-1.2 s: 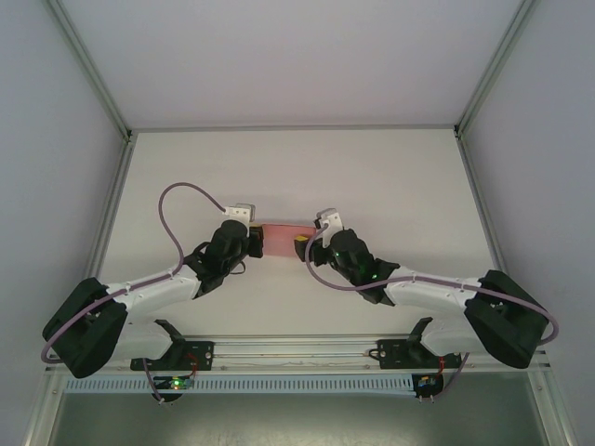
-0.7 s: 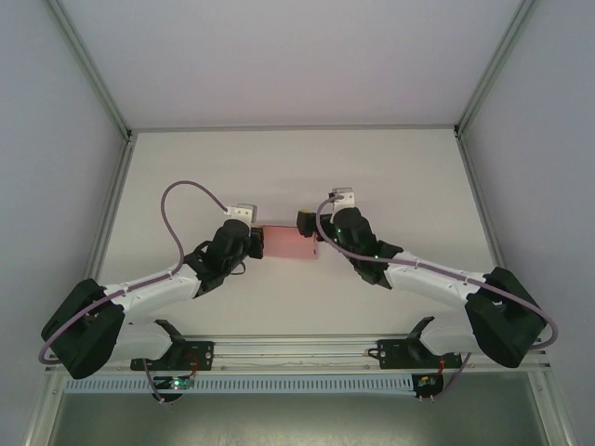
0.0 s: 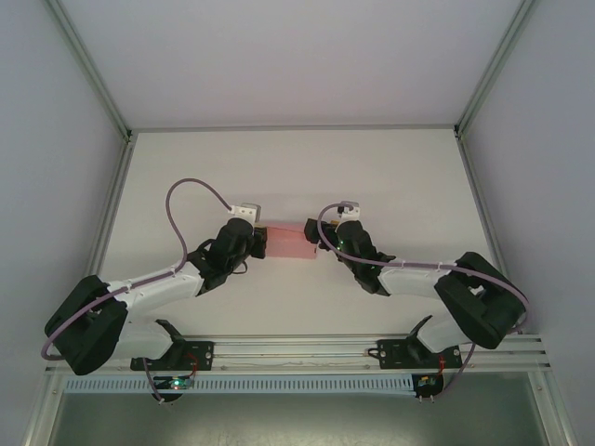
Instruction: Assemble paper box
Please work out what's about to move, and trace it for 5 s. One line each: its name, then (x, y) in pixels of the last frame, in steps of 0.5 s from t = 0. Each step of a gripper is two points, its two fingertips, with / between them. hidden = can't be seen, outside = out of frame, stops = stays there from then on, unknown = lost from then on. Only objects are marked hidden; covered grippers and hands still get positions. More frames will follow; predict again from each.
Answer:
robot's left gripper: (262, 227)/(265, 227) (246, 235)/(267, 239) (247, 243)/(277, 252) (242, 235)/(270, 230) (252, 245)/(270, 238) (257, 239)/(261, 238) (261, 233)/(262, 232) (261, 233)/(264, 232) (258, 234)/(267, 232) (254, 234)/(273, 231) (237, 227)/(266, 222)
robot's right gripper: (309, 220)/(329, 222) (310, 220)/(325, 223) (310, 221)/(325, 223) (306, 223)/(318, 225) (303, 223)/(315, 226) (303, 225)/(313, 226) (305, 223)/(309, 223) (305, 222)/(308, 222) (303, 219)/(311, 219) (298, 219)/(312, 218) (296, 215)/(322, 209)

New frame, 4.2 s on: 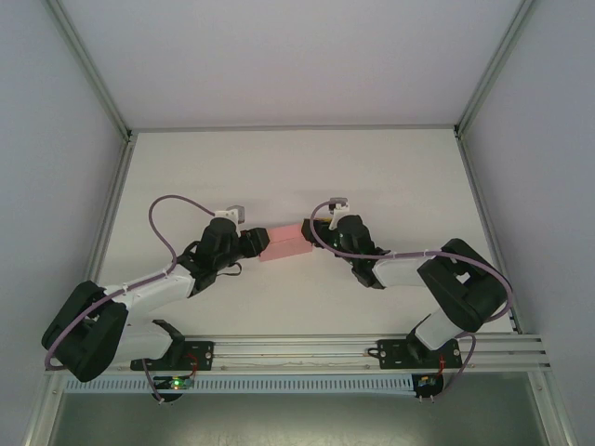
pink paper box: (284, 242) (282, 243) (281, 245) (280, 246) (281, 245) (285, 224) (292, 214) (296, 225) stops
robot's left gripper: (257, 234)/(268, 231) (251, 232)/(275, 229) (223, 222)/(254, 216) (199, 232)/(233, 224) (186, 240)/(220, 231) (181, 243)/(215, 233) (179, 246)/(213, 235) (180, 247)/(214, 237) (183, 243)/(217, 234) (159, 214)/(193, 203) (159, 216)/(192, 209)
robot's right gripper: (303, 220)/(313, 219) (298, 219)/(314, 218) (291, 215)/(316, 201) (275, 249)/(273, 215) (286, 248)/(280, 220) (289, 236)/(287, 219) (299, 213)/(299, 202) (302, 242)/(302, 219) (297, 247)/(304, 215) (366, 196)/(401, 190) (382, 191)/(417, 189)

